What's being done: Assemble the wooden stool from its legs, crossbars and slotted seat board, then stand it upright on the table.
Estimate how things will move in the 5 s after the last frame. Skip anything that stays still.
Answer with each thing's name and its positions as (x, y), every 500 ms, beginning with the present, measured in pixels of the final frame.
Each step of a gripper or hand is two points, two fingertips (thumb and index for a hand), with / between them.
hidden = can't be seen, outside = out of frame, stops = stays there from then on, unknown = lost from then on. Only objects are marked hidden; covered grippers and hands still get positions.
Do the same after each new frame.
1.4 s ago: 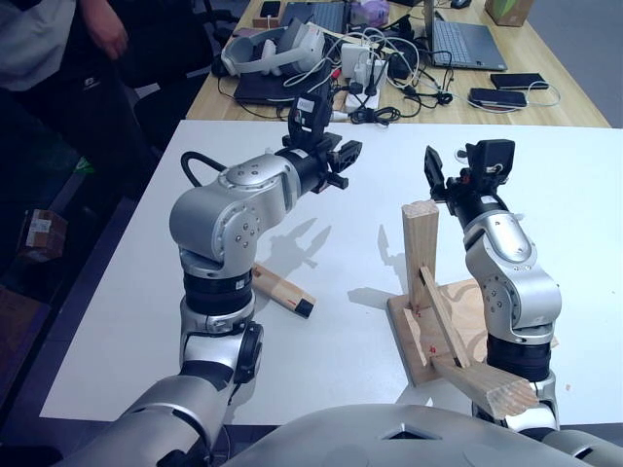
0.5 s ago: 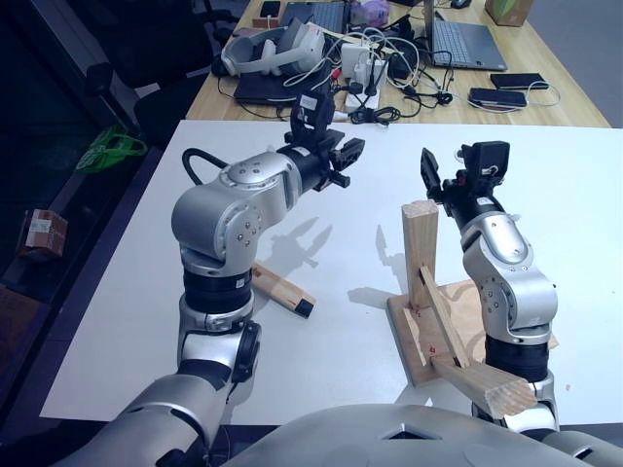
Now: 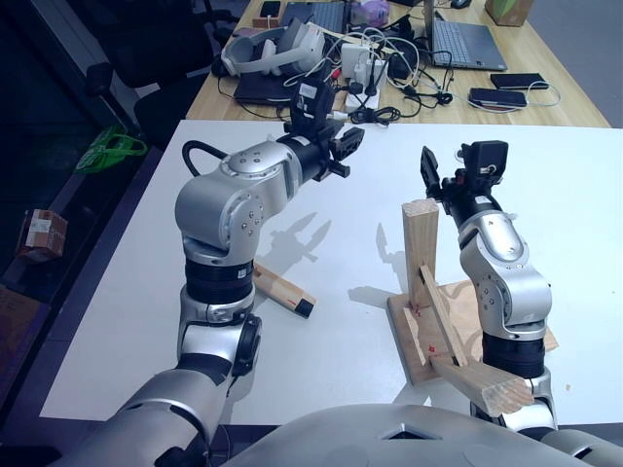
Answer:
partly assembled wooden stool: (459, 321) (459, 321) (459, 321) (459, 322) (456, 328) (447, 307) (419, 244) (403, 211) (396, 200) stops
slotted wooden leg: hidden hidden hidden hidden hidden hidden (602, 245) (539, 242) (524, 241) stops
left gripper: (332, 116)/(363, 130) (331, 112)/(361, 127) (329, 109)/(360, 123) (329, 105)/(359, 119) (331, 103)/(362, 116) (336, 102)/(367, 116) (334, 98)/(365, 112) (237, 27)/(270, 32) (236, 32)/(270, 37) (220, 115)/(251, 125) (231, 163)/(257, 175)
right gripper: (424, 146)/(463, 144) (441, 176)/(468, 168) (457, 206)/(472, 191) (464, 238)/(469, 219) (433, 280)/(433, 262) (413, 274)/(416, 257) (412, 214)/(422, 203) (415, 185)/(430, 181) (413, 179)/(429, 176) (430, 187)/(459, 185) (460, 190)/(492, 189)

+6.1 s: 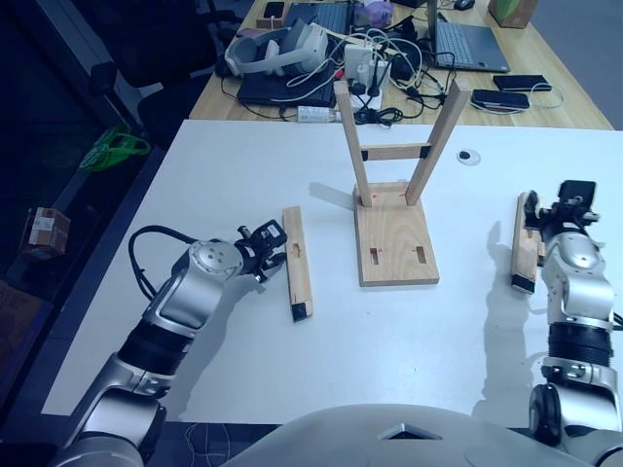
slotted wooden leg: (526, 242) (517, 238) (508, 233) (503, 231) stops
wooden crossbar with black ends: (542, 239) (538, 243) (534, 248) (531, 250) (531, 251) (531, 252) (543, 234) (539, 118) (458, 70) (382, 92) (375, 93)
left gripper: (275, 240)/(289, 256) (271, 217)/(288, 231) (267, 193)/(288, 206) (263, 171)/(286, 181) (259, 150)/(285, 158) (255, 129)/(283, 134) (253, 111)/(282, 115) (279, 54)/(299, 68) (324, 28)/(341, 46) (351, 35)/(371, 49) (355, 35)/(375, 47)
right gripper: (531, 192)/(565, 192) (521, 211)/(553, 209) (511, 230)/(541, 226) (506, 243)/(533, 239) (509, 246)/(531, 244) (511, 249)/(530, 250) (527, 235)/(545, 240) (526, 138)/(542, 143) (451, 102)/(470, 99) (380, 125)/(404, 115) (373, 128)/(397, 117)
human hand: outside outside outside outside outside (162, 161)/(160, 181) (211, 76)/(213, 88) (243, 16)/(249, 26) stops

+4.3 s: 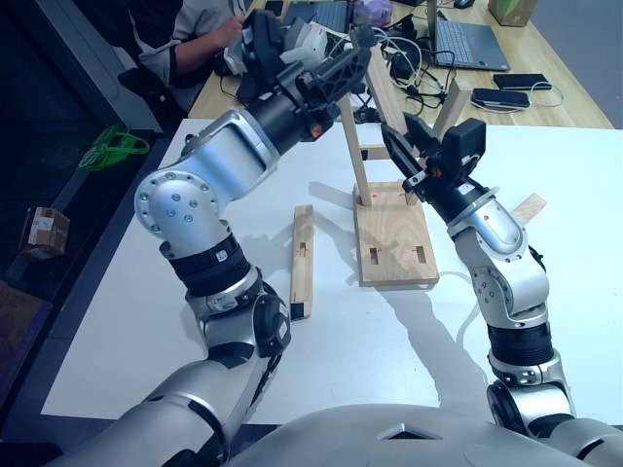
wooden crossbar with black ends: (384, 91) (380, 93) (369, 92) (367, 91) (365, 93) (367, 91) (385, 83) (430, 80) (425, 79) (413, 194) (400, 309)
left gripper: (350, 37)/(370, 51) (352, 33)/(372, 46) (358, 37)/(380, 50) (358, 57)/(378, 70) (364, 57)/(382, 68) (370, 65)/(384, 72) (358, 54)/(374, 62) (303, 21)/(326, 32) outside outside outside
right gripper: (383, 125)/(406, 114) (377, 126)/(400, 116) (368, 130)/(392, 120) (366, 129)/(390, 119) (364, 131)/(387, 121) (366, 128)/(389, 118) (382, 120)/(404, 109) (419, 108)/(442, 108) (414, 105)/(437, 105) stops

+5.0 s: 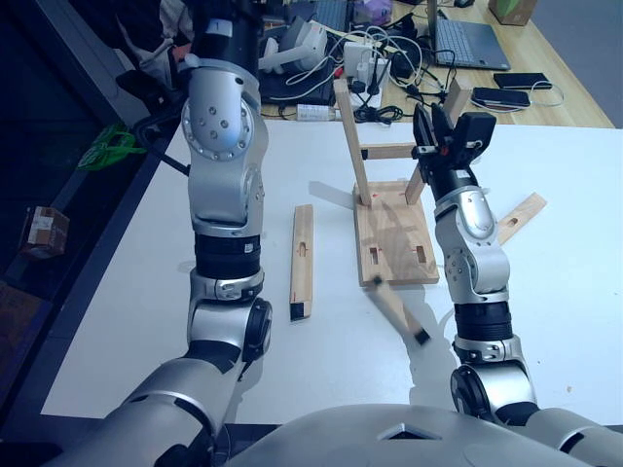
wooden crossbar with black ends: (400, 309) (398, 368) (396, 400) (396, 400) (396, 400) (396, 400) (396, 401) (401, 393) (401, 366) (427, 210) (450, 54)
left gripper: outside outside (241, 110)/(265, 109) (240, 123)/(265, 125) (240, 120)/(265, 122) (239, 125)/(260, 126) (242, 125)/(266, 127) (241, 123)/(265, 125) (239, 119)/(262, 122) (233, 94)/(255, 95) (304, 17)/(326, 41)
right gripper: (418, 103)/(435, 103) (420, 118)/(436, 116) (426, 183)/(440, 177) (402, 366)/(409, 339) (415, 400)/(421, 373) (421, 418)/(425, 393) (411, 413)/(412, 387) (409, 406)/(407, 374) (410, 377)/(411, 357) (432, 232)/(443, 226) (440, 88)/(454, 64)
human hand: outside outside (241, 19)/(249, 28) (243, 24)/(250, 32) (243, 24)/(252, 33) (247, 26)/(258, 37) (244, 25)/(253, 35) (245, 27)/(255, 38) (242, 26)/(250, 35) (242, 21)/(253, 30) (244, 17)/(257, 28)

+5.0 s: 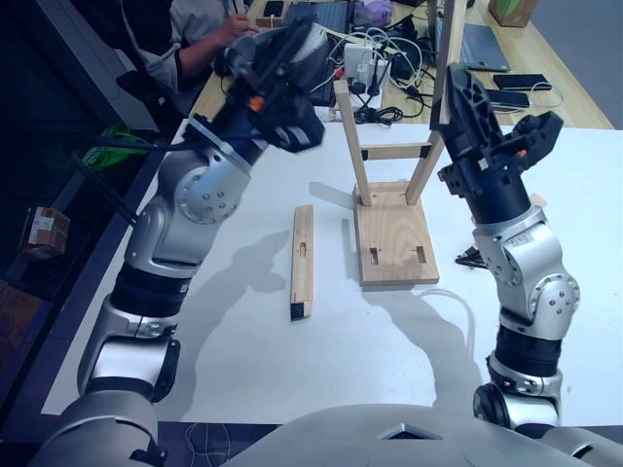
wooden crossbar with black ends: (450, 54) (411, 49) (438, 23) (436, 32) (425, 59) (409, 80) (371, 62) (275, 88) hidden hidden hidden
left gripper: (304, 17)/(326, 41) (391, 14)/(409, 49) (406, 6)/(418, 33) (406, 17)/(415, 43) (418, 24)/(418, 52) (408, 48)/(410, 66) (366, 33)/(374, 42) (282, 80)/(295, 83) (252, 102)/(266, 103) (238, 112)/(252, 114) (235, 117)/(248, 119)
right gripper: (440, 88)/(454, 64) (405, 86)/(421, 61) (429, 54)/(452, 24) (425, 67)/(447, 36) (410, 106)/(427, 78) (392, 127)/(406, 93) (416, 183)/(422, 158) (413, 186)/(440, 170) (420, 175)/(458, 161) (434, 163)/(476, 151) (432, 161)/(475, 148)
human hand: (244, 17)/(257, 28) (242, 14)/(255, 26) (236, 14)/(246, 25) (237, 15)/(247, 26) (234, 13)/(244, 26) (232, 14)/(243, 26) (229, 18)/(238, 30) stops

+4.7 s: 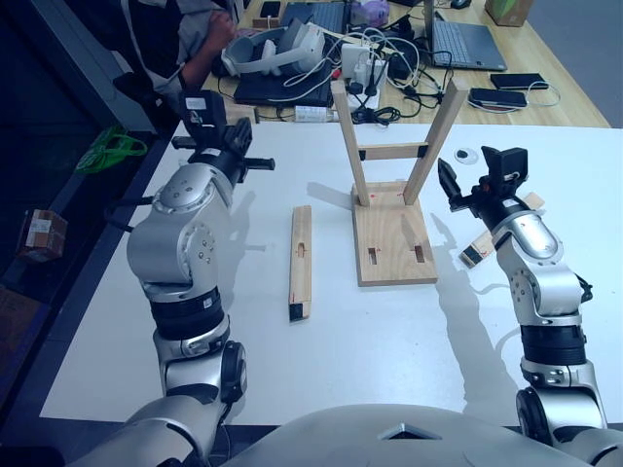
slotted wooden leg: (302, 263) (302, 263) (302, 263) (302, 263) (302, 263) (302, 263) (302, 263) (302, 263) (302, 263) (302, 264) (283, 257)
wooden crossbar with black ends: hidden hidden hidden hidden hidden hidden (267, 223) (270, 230) (272, 231) (274, 234) (257, 228)
left gripper: (233, 116)/(246, 118) (236, 118)/(250, 120) (240, 120)/(253, 122) (244, 123)/(258, 125) (256, 162)/(267, 165) (267, 200)/(277, 206) (275, 226)/(283, 233) (278, 232)/(285, 239) (279, 232)/(287, 238) (281, 236)/(289, 243) (265, 230)/(273, 237)
right gripper: (439, 159)/(483, 147) (428, 162)/(471, 149) (416, 166)/(458, 152) (406, 167)/(447, 152) (410, 186)/(451, 175) (414, 206)/(455, 197) (416, 218)/(457, 212) (416, 219)/(456, 214) (414, 217)/(455, 211) stops

